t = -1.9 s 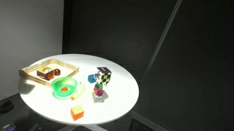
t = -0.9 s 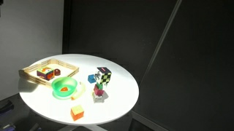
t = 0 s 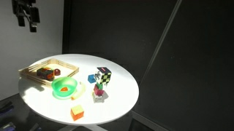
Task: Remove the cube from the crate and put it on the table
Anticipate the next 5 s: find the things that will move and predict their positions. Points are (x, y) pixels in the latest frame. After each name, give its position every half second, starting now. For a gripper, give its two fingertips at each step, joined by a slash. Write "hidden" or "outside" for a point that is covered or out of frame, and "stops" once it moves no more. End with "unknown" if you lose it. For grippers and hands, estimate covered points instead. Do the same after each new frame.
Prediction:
gripper: (32, 32)/(22, 27) (43, 42)/(31, 37) (49, 51)/(36, 48) (51, 56)/(40, 52) (51, 56)/(39, 52) (51, 56)/(39, 52) (51, 57)/(40, 53) (50, 61)/(39, 57) (50, 63)/(39, 58) (49, 65)/(39, 61) (49, 69)/(38, 64)

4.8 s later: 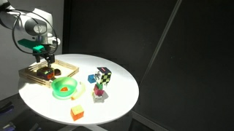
multicolored soft cube: (46, 74) (46, 74) (46, 74) (46, 74) (46, 74) (45, 73) (44, 69) (44, 61) (51, 55) (59, 57) (66, 59)
gripper: (49, 67)/(39, 63) (49, 69)/(39, 65) (50, 71)/(40, 67) (50, 73)/(41, 68) (50, 74)/(42, 70) (47, 73)/(43, 71) (46, 67)/(42, 66) (46, 59)/(42, 58) (52, 53)/(49, 52) (60, 53)/(57, 52) (67, 57)/(64, 55)

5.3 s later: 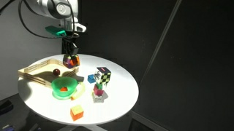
multicolored soft cube: (71, 61) (78, 64) (80, 68) (80, 71) (79, 74) (77, 77) stops
gripper: (72, 59)/(70, 58) (79, 62)/(76, 61) (81, 66)/(79, 64) (81, 69)/(78, 68) (81, 71)/(78, 69) (83, 70)/(76, 66) (80, 66)/(73, 62) (73, 61)/(65, 57) (66, 57)/(56, 53) (59, 53)/(47, 49) (53, 48)/(40, 43)

